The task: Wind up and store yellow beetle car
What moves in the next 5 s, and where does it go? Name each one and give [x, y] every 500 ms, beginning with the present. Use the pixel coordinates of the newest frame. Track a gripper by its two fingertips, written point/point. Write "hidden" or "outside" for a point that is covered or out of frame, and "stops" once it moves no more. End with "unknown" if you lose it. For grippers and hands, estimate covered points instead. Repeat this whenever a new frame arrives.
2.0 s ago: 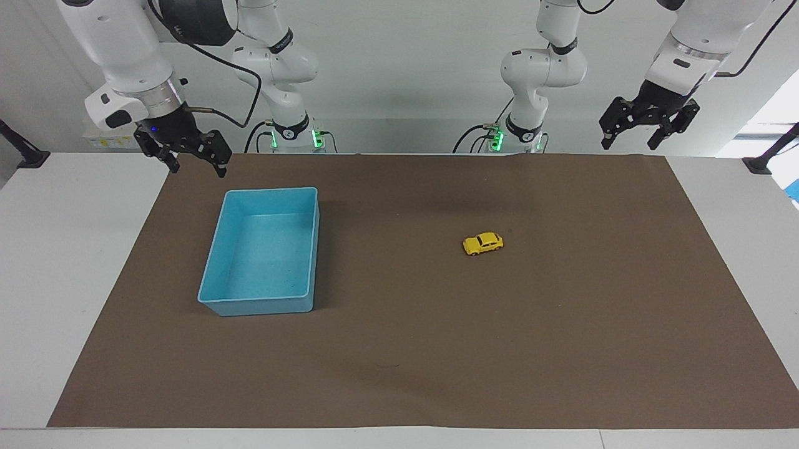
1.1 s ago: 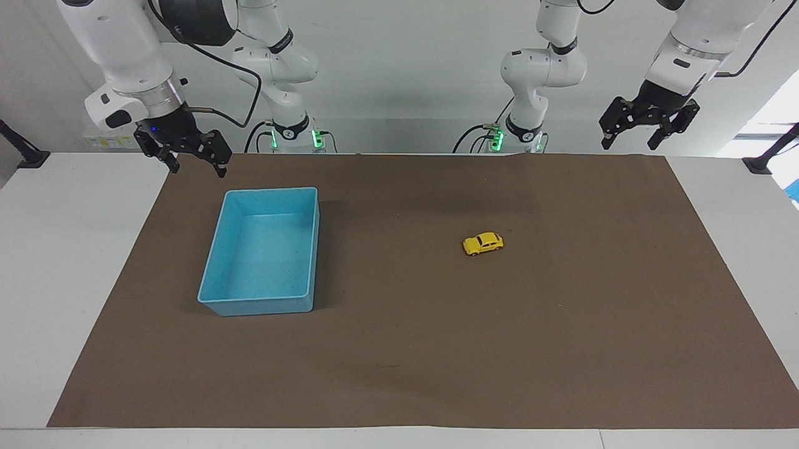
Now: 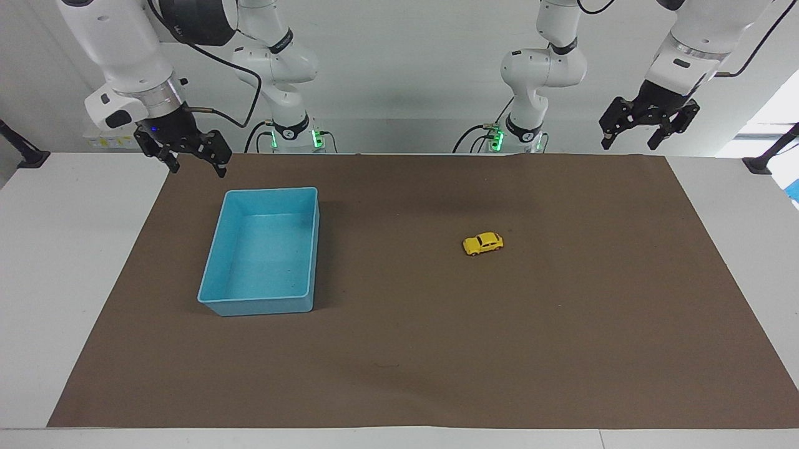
robot's left gripper: [608, 146]/[651, 146] [608, 146]/[651, 146] [608, 146]/[651, 146] [609, 146]/[652, 146] [616, 149]/[656, 144] [605, 166]/[625, 144] [591, 196]/[583, 165] [583, 213]/[563, 184] [549, 228]/[530, 199] [503, 251]/[487, 224] [499, 255]/[482, 229]

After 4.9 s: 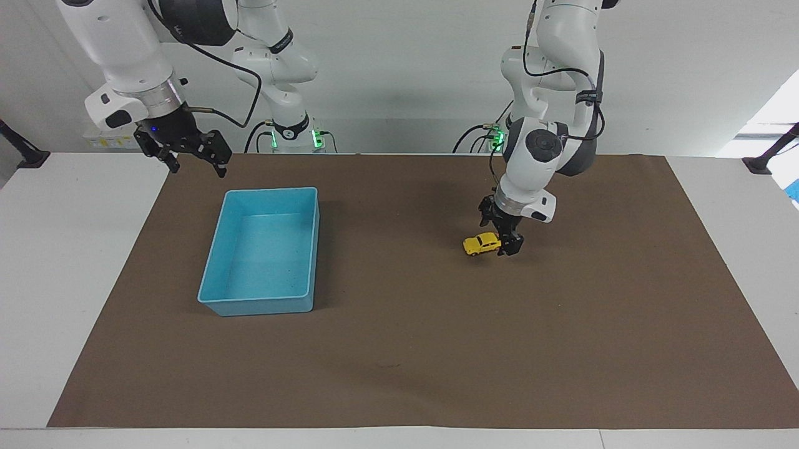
yellow beetle toy car: [483, 243] [483, 243] [482, 243] [482, 243] [502, 242] [518, 242] [519, 242] [468, 252] [368, 270] [340, 275] [340, 276]
robot's left gripper: [501, 255]/[484, 229] [496, 255]/[479, 230] [492, 253]/[479, 232] [488, 249]/[481, 237] [508, 248]/[501, 236] [527, 248]/[520, 236] [527, 249]/[520, 236] [544, 258]/[528, 229] [547, 260]/[532, 231] [550, 260]/[535, 231] [555, 253]/[548, 223]
robot's right gripper: [177, 170]/[221, 174] [177, 170]/[221, 174] [177, 170]/[221, 174] [177, 170]/[221, 174] [177, 170]/[221, 174] [177, 170]/[221, 174] [177, 170]/[221, 174] [177, 170]/[221, 174] [177, 170]/[221, 174] [176, 171]/[220, 175] [196, 183]/[239, 188]

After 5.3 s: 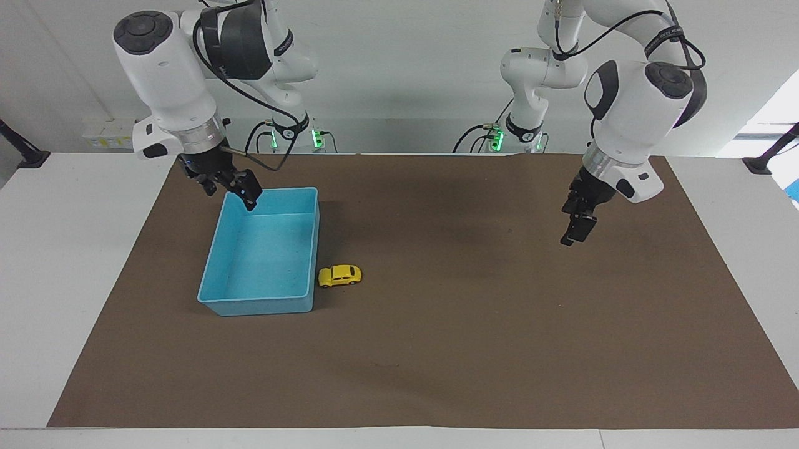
yellow beetle toy car: [340, 276] [340, 276] [340, 276] [340, 276] [340, 276] [339, 274] [340, 269] [344, 261] [337, 243] [317, 227] [286, 221]
robot's left gripper: [566, 243]/[566, 214] [577, 222]/[589, 199] [593, 207]/[621, 195] [601, 190]/[642, 186] [600, 185]/[643, 182] [604, 170]/[646, 168] [604, 170]/[647, 168] [606, 164]/[649, 162] [607, 160]/[649, 159] stops
robot's right gripper: [212, 192]/[250, 204] [250, 202]/[276, 227] [294, 226]/[306, 257] [327, 241]/[332, 273] [340, 251]/[343, 281] [339, 255]/[341, 282] [340, 264]/[341, 277] [344, 251]/[346, 266] [333, 228]/[336, 243] [326, 218]/[333, 231] [287, 209]/[300, 219]

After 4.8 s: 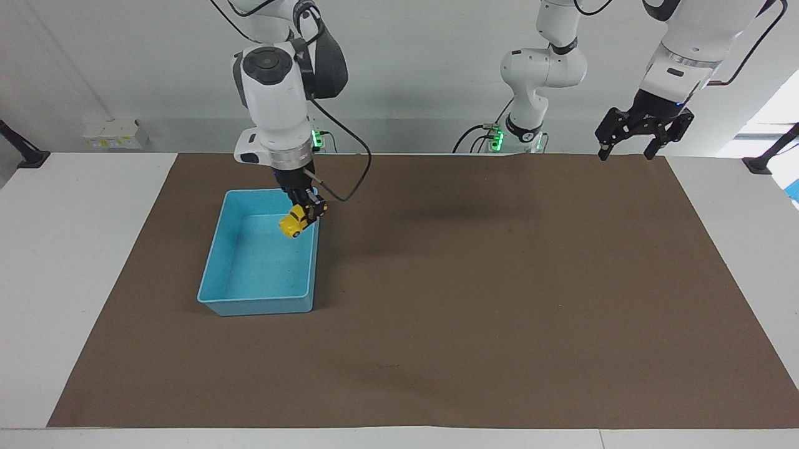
yellow beetle toy car: [297, 220] [270, 223] [253, 229] [258, 238] [267, 242] stops
robot's right gripper: [305, 211]/[316, 222] [262, 214]/[278, 221] [247, 224]/[265, 226] [254, 238]/[271, 238] [262, 241]/[278, 241] [252, 234]/[285, 234] [229, 220]/[267, 220] [177, 202]/[217, 206] [159, 169]/[202, 175] [150, 140]/[195, 147] [151, 141]/[195, 149]

